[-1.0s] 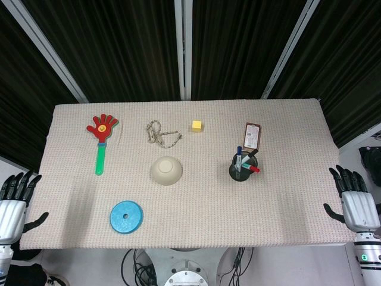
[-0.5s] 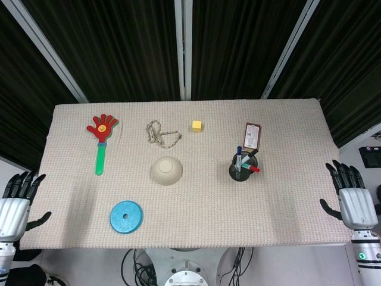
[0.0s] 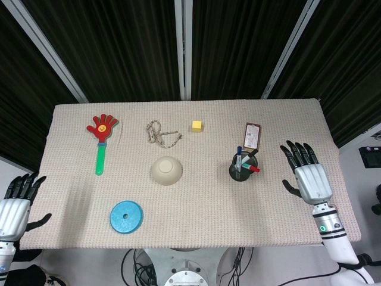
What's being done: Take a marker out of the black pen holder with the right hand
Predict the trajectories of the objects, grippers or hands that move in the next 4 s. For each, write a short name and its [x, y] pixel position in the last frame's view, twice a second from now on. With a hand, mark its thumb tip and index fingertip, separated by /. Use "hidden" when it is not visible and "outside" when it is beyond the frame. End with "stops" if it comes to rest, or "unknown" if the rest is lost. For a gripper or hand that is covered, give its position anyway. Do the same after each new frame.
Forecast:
teal marker with red cap: [249, 167] [249, 167] [249, 167] [249, 167] [249, 167] [251, 163] [248, 167] [228, 176] [223, 177]
left robot hand: [51, 215]/[45, 177] [48, 214]/[42, 176] [46, 213]/[39, 175] [44, 213]/[37, 175] [43, 213]/[36, 176] [43, 213]/[36, 176] [45, 214]/[39, 176] [41, 214]/[33, 176] [37, 214]/[29, 176]
right robot hand: [284, 181]/[282, 147] [261, 180]/[257, 157] [257, 175]/[255, 158] [256, 173]/[254, 159] [255, 173]/[254, 160] [258, 169]/[256, 160] [253, 176]/[253, 165] [236, 182]/[233, 173] [230, 182]/[227, 173]

